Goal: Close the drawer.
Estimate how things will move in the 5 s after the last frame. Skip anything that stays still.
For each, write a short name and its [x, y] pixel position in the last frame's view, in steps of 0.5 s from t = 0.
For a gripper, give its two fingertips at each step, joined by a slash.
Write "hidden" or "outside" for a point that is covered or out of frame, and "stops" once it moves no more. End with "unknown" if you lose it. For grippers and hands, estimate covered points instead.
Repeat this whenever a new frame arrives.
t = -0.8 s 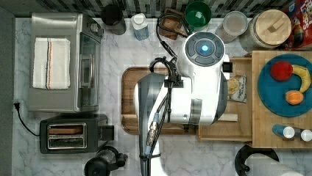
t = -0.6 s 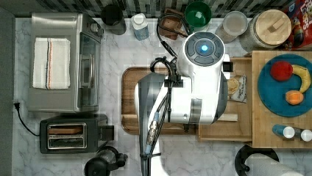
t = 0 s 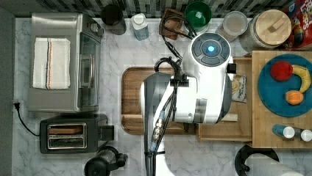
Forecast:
wooden drawer with black handle: [225, 99] [225, 99] [225, 99] [225, 99] [225, 99] [225, 99] [225, 99] [225, 99] [232, 99] [245, 99] [260, 99]
bag of chips: [225, 87] [225, 87] [225, 87] [225, 87] [225, 87] [225, 87] [225, 87] [225, 87] [231, 87] [245, 87] hidden
pale rectangular stick: [224, 117] [224, 117] [224, 117] [224, 117] [224, 117] [224, 117] [224, 117] [224, 117] [230, 117] [244, 117] hidden
gripper: [194, 85]/[186, 77] [194, 89]/[173, 77] [172, 93]/[157, 91] [161, 93]/[157, 93] [167, 90]/[163, 90] [169, 93]/[165, 94] [171, 97]/[168, 97] [180, 95]/[176, 96] [190, 95]/[186, 96] [203, 95]/[200, 96] [227, 95]/[223, 95]

